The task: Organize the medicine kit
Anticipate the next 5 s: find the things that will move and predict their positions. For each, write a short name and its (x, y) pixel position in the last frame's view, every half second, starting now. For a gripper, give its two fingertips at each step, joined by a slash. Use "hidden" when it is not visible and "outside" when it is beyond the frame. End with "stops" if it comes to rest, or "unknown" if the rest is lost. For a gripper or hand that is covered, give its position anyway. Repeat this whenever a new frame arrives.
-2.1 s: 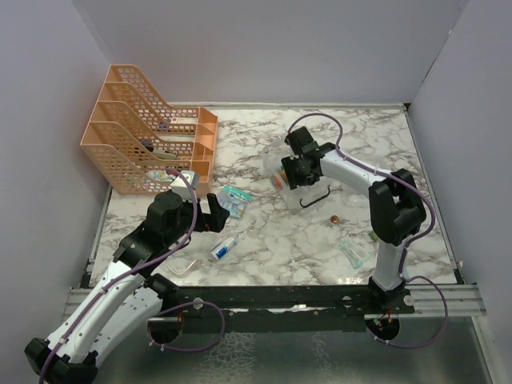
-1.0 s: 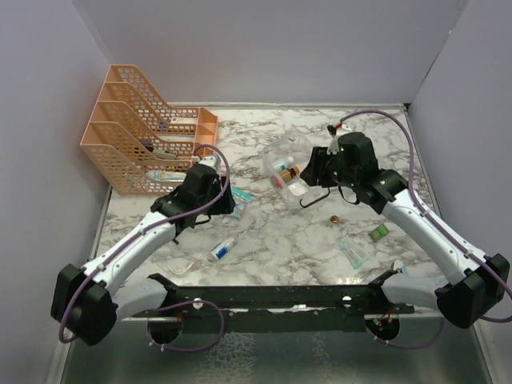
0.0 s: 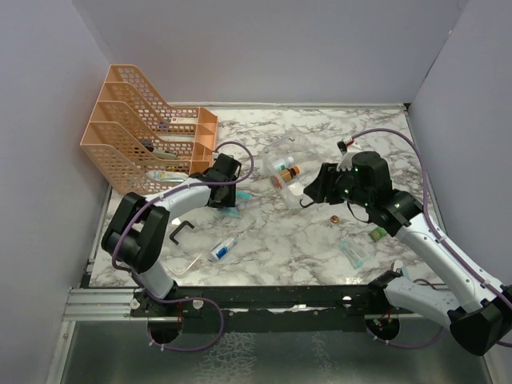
teal-topped bandage packet: (235, 203) (242, 203) (245, 204) (245, 203) (244, 202) (243, 193) (243, 179) (241, 177) (252, 169) (283, 149) (298, 160)
robot's left gripper: (220, 203)/(230, 203) (228, 202)/(229, 202) (231, 199)/(240, 199) (235, 207)/(244, 207) (241, 205)/(242, 205) (236, 197)/(237, 197) (241, 183)/(241, 183) (240, 184)/(240, 184) (223, 183)/(237, 181) (203, 190)/(221, 188) (203, 194)/(220, 192)
robot's right gripper: (305, 190)/(316, 189) (305, 190)/(316, 189) (302, 195)/(313, 193) (302, 196)/(313, 194) (302, 195)/(312, 194) (291, 203)/(304, 200) (259, 201)/(269, 196) (243, 185)/(251, 183) (246, 180)/(248, 180) (290, 151)/(292, 150) (299, 166)/(302, 165)

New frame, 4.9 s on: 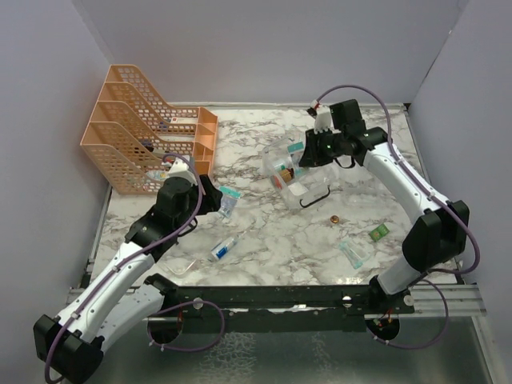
teal-topped bandage packet: (298, 158) (293, 175) (293, 181) (293, 185) stops
small teal-topped clear packet: (228, 202) (228, 202) (228, 202) (228, 202) (228, 202) (228, 202) (228, 202) (230, 200) (240, 205) (246, 213) (245, 213)
robot's left gripper: (204, 194)/(220, 192) (202, 193)/(220, 191) (202, 193)/(220, 191) (203, 193)/(220, 192) (203, 193)/(221, 192) (209, 199)/(229, 199) (221, 197)/(232, 197) (229, 201)/(232, 201) (244, 212)/(250, 213) (235, 207)/(244, 208) (228, 212)/(238, 213)
robot's right gripper: (301, 164)/(303, 163) (294, 180)/(296, 180) (291, 187)/(293, 186) (290, 191)/(299, 188) (292, 184)/(302, 180) (286, 179)/(296, 176) (304, 169)/(315, 167) (307, 185)/(318, 183) (306, 188)/(316, 187) stops

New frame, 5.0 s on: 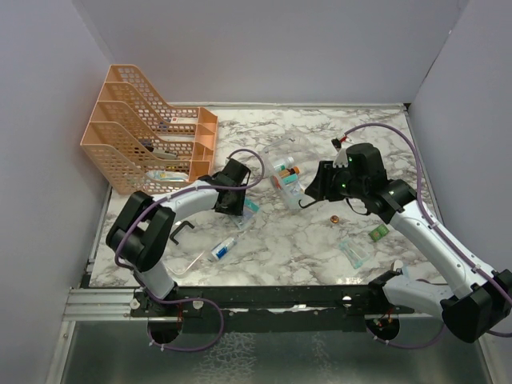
small teal-topped clear packet: (245, 213) (242, 210) (246, 194) (251, 178) (253, 171) (267, 159) (285, 155) (298, 167) (293, 179) (294, 184) (294, 186)
robot's left gripper: (228, 212)/(238, 213) (231, 211)/(234, 211) (246, 185)/(249, 185) (248, 176)/(251, 176) (245, 176)/(252, 176) (233, 186)/(247, 187) (215, 195)/(232, 197) (214, 200)/(231, 201) stops
robot's right gripper: (306, 191)/(316, 190) (303, 192)/(313, 191) (272, 198)/(283, 194) (252, 184)/(263, 182) (254, 176)/(256, 176) (264, 173)/(266, 172) (288, 150)/(291, 149) (299, 171)/(302, 171) (291, 185)/(294, 184) (289, 190)/(292, 190) (291, 188)/(299, 186)

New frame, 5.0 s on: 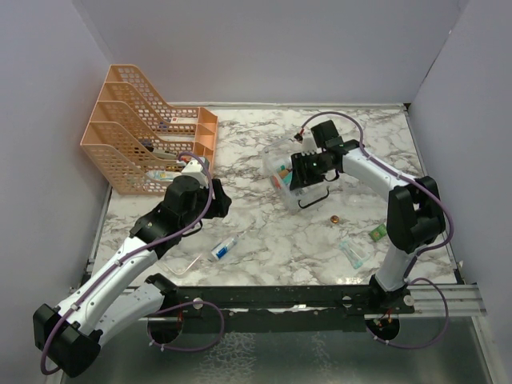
white roll with blue label: (224, 249) (224, 249) (224, 249) (224, 249) (224, 250) (224, 250) (227, 251) (233, 252) (237, 249) (251, 227) (275, 192)
robot's left gripper: (213, 199)/(230, 199) (212, 199)/(230, 199) (218, 205)/(237, 208) (230, 227)/(244, 229) (231, 250)/(243, 253) (226, 246)/(242, 249) (219, 245)/(236, 248) (230, 248)/(242, 250) (231, 250)/(242, 252) (251, 221)/(258, 222) (278, 186)/(282, 187)
robot's right gripper: (291, 188)/(299, 186) (295, 184)/(305, 182) (303, 170)/(313, 168) (320, 188)/(331, 189) (318, 202)/(328, 204) (318, 205)/(327, 208) (316, 207)/(325, 209) (315, 210)/(323, 213) (310, 213)/(318, 214) (305, 213)/(312, 208) (302, 206)/(303, 196)

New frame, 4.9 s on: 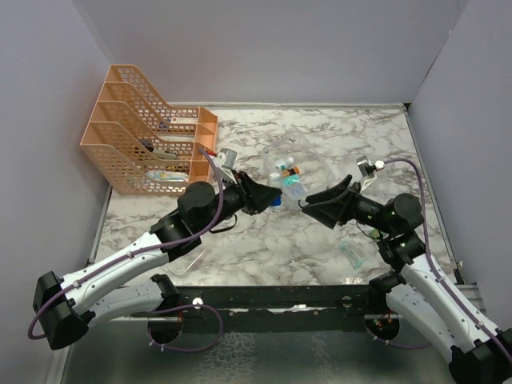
white roll with blue label: (275, 193) (276, 188) (277, 185) (278, 174) (292, 146) (295, 154) hidden (306, 168) stops
robot's left gripper: (276, 189)/(281, 190) (279, 182)/(284, 183) (278, 185)/(282, 186) (262, 182)/(280, 185) (208, 182)/(234, 187) (195, 187)/(222, 189) (193, 188)/(221, 189) (197, 189)/(225, 191) (198, 190)/(225, 191) (198, 190)/(226, 191) (205, 192)/(233, 195)
robot's right gripper: (303, 207)/(306, 198) (281, 208)/(281, 197) (274, 198)/(275, 194) (274, 191)/(276, 189) (290, 160)/(295, 158) (296, 164)/(301, 162) (300, 164)/(305, 162) (299, 167)/(306, 165) (301, 165)/(310, 162) (307, 158)/(316, 156) (330, 173)/(347, 175)

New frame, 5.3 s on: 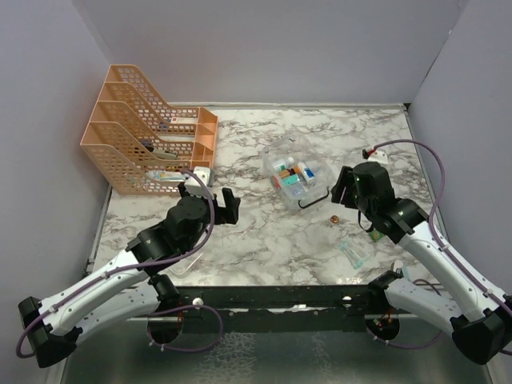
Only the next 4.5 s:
thin clear teal-edged sachet: (352, 254) (352, 254) (352, 255) (352, 256) (350, 255) (341, 248) (334, 241) (334, 238) (331, 239) (328, 239)
robot's left gripper: (211, 194)/(239, 198) (221, 200)/(249, 205) (226, 206)/(254, 210) (232, 194)/(259, 197) (232, 168)/(261, 171) (230, 170)/(259, 173) stops
robot's right gripper: (334, 189)/(352, 192) (336, 195)/(353, 200) (343, 222)/(358, 232) (349, 231)/(362, 245) (349, 242)/(361, 257) (338, 253)/(349, 265) (322, 229)/(334, 239) (320, 232)/(336, 236) (319, 232)/(331, 237) (324, 231)/(335, 234)

